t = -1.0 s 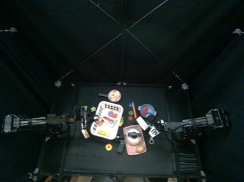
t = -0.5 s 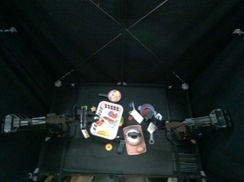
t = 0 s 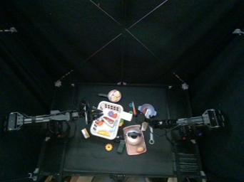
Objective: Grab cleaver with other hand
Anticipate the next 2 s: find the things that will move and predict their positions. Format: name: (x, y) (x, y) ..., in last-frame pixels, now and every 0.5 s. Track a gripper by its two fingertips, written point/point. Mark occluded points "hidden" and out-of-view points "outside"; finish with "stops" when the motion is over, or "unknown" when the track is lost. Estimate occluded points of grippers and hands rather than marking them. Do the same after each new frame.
toy cleaver with white blade: (129, 117) (125, 118) (122, 118) stops
robot's left gripper: (102, 111)/(103, 117) (108, 115)/(109, 120) (110, 113)/(112, 118) (112, 114)/(114, 117) (113, 114)/(114, 116)
robot's right gripper: (134, 118)/(135, 115) (126, 118)/(127, 115) stops

